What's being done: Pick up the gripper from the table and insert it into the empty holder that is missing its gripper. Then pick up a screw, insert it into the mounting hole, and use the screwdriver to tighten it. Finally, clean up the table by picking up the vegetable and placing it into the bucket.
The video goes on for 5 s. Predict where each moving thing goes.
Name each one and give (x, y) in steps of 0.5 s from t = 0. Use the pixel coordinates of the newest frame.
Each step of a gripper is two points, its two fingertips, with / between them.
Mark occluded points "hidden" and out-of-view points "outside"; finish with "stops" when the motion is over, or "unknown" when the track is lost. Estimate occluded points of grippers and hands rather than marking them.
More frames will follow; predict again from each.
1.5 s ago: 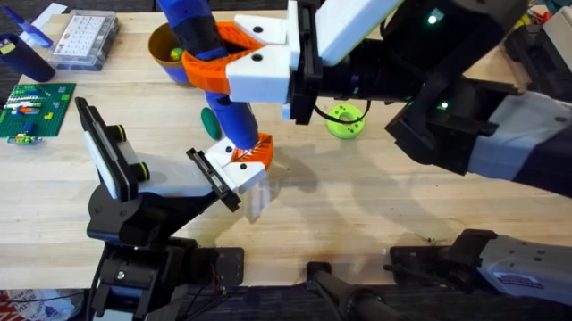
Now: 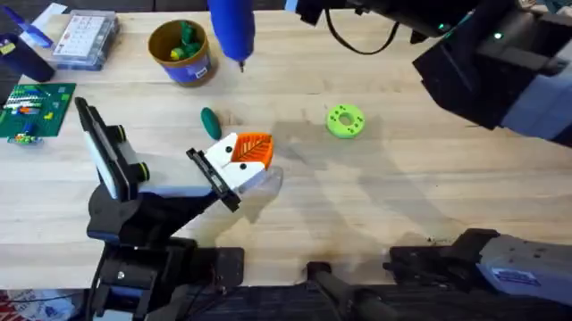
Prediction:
blue electric screwdriver: (231, 20) (221, 32) (212, 41) (204, 43) (197, 43) (192, 38) (184, 50) (186, 53) (183, 59) (181, 63) (179, 63)
right gripper: outside outside (164, 2)/(175, 0) (158, 1)/(170, 0) (149, 1)/(161, 0) (146, 0)/(157, 0) (132, 9)/(146, 0) (136, 18)/(149, 1) (137, 31)/(151, 8) (139, 40)/(152, 17) (137, 42)/(150, 19)

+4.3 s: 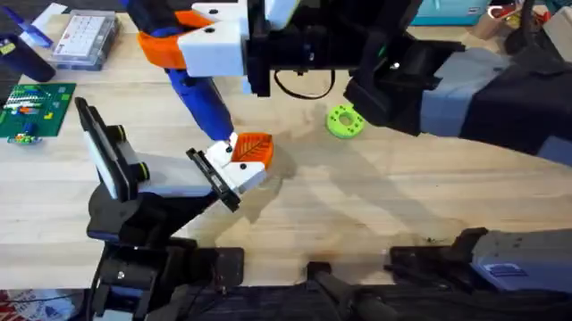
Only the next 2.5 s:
blue electric screwdriver: (181, 62) (180, 63) (179, 64) (177, 63) (203, 47) (231, 31)

